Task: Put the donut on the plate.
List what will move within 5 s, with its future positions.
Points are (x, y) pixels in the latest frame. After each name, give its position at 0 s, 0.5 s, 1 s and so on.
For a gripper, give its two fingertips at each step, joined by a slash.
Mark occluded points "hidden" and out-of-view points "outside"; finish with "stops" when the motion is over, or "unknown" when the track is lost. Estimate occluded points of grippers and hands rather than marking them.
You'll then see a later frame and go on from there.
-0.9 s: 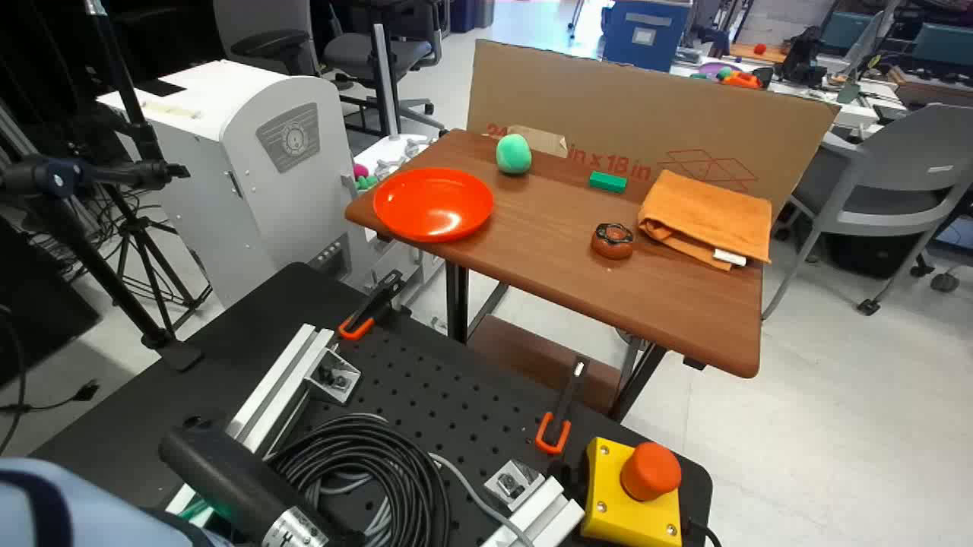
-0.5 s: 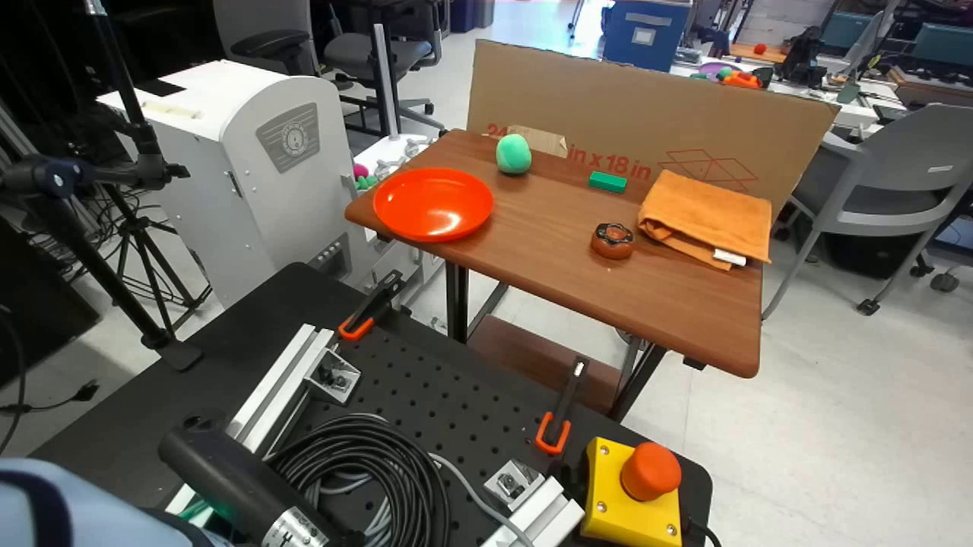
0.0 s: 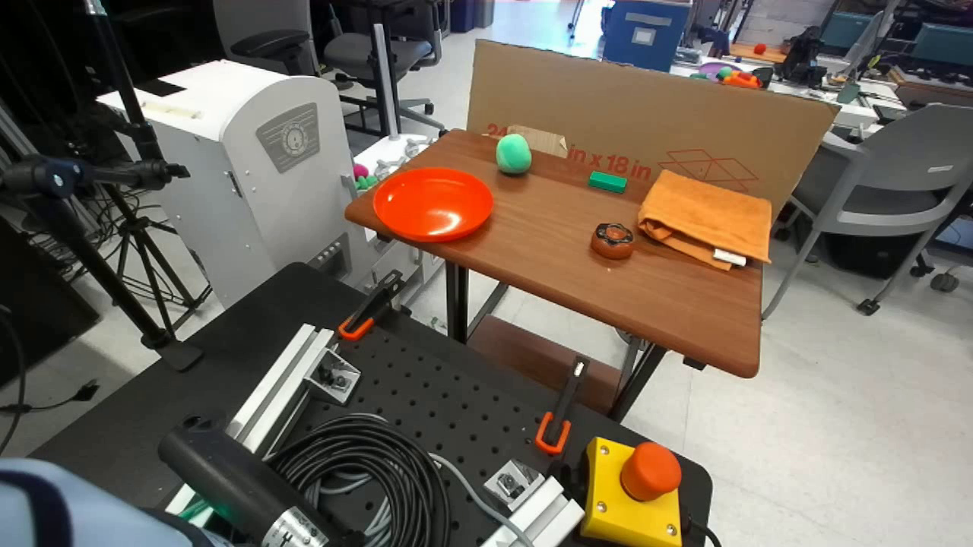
brown toy donut: (613, 240) (613, 240) (613, 240) (613, 240) (613, 240) (613, 240) (613, 240) (617, 233) (616, 242) (597, 233) (578, 225)
gripper: outside outside outside (636, 14)/outside (637, 142)/(578, 111) (644, 213)/(595, 183) (647, 245)/(604, 217) (637, 254)/(596, 229) (637, 250)/(598, 227) (632, 253)/(601, 234) (600, 234)/(571, 219)

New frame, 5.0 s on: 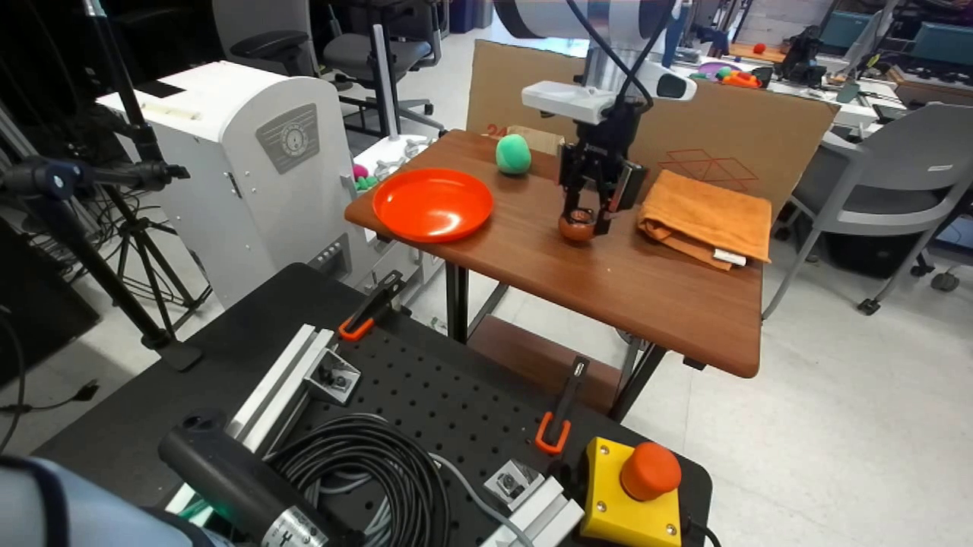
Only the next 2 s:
brown toy donut: (578, 225) (466, 188) (442, 186) (440, 194) (438, 201)
gripper: (600, 234)/(571, 219) (483, 192)/(450, 178) (443, 186)/(411, 173) (461, 208)/(431, 198) (467, 209)/(425, 196)

